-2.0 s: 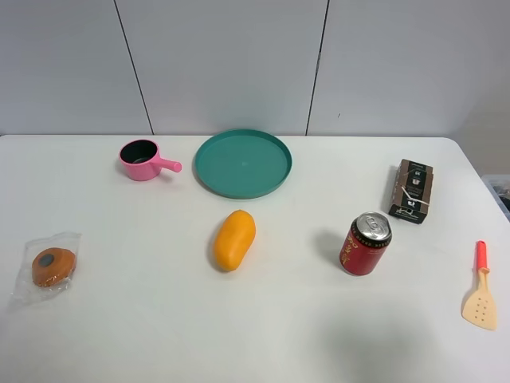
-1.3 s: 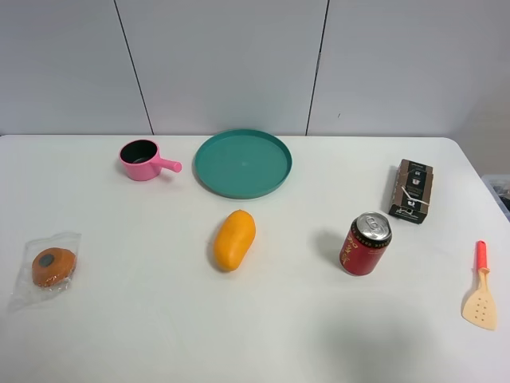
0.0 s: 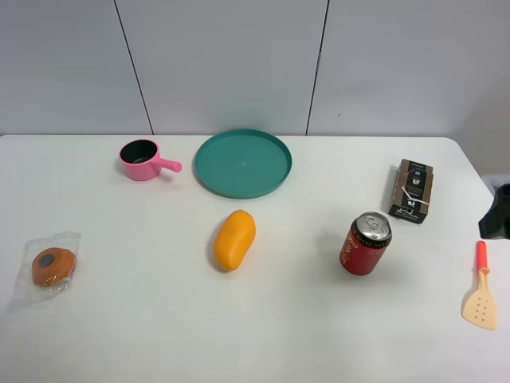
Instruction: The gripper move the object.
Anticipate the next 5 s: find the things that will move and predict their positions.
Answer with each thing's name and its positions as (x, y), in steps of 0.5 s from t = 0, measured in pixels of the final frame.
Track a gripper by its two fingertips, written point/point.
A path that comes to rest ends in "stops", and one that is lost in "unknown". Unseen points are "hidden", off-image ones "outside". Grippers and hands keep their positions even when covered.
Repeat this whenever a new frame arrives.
toy spatula with red handle: (481, 290) (481, 290) (481, 290) (481, 290) (481, 290) (481, 290) (481, 290) (483, 288) (495, 273) (490, 220) (427, 125)
black robot gripper: (482, 237)/(508, 239) outside outside (487, 263)/(508, 269) (464, 266)/(508, 276) (452, 275)/(508, 284) (451, 276)/(508, 288) (468, 278)/(499, 287) (488, 268)/(503, 271) (483, 218)/(492, 217) (413, 124)/(427, 120)

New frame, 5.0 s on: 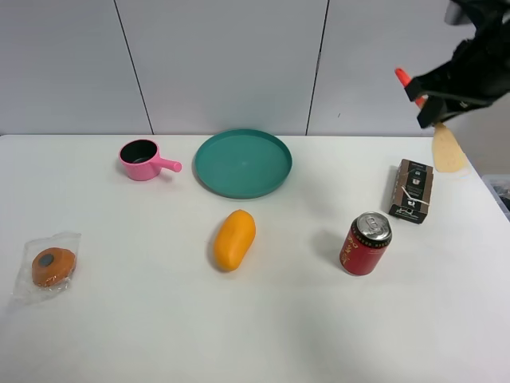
toy spatula with red handle: (436, 127) (319, 104) (259, 140) (256, 153) (254, 167) stops
black robot gripper: (422, 126)/(437, 121) (310, 105)/(322, 100) (252, 140)/(262, 135) (241, 146)/(266, 136) (230, 151)/(270, 137) (232, 127)/(279, 111) (254, 101)/(306, 85) (351, 121)/(414, 105) outside outside outside

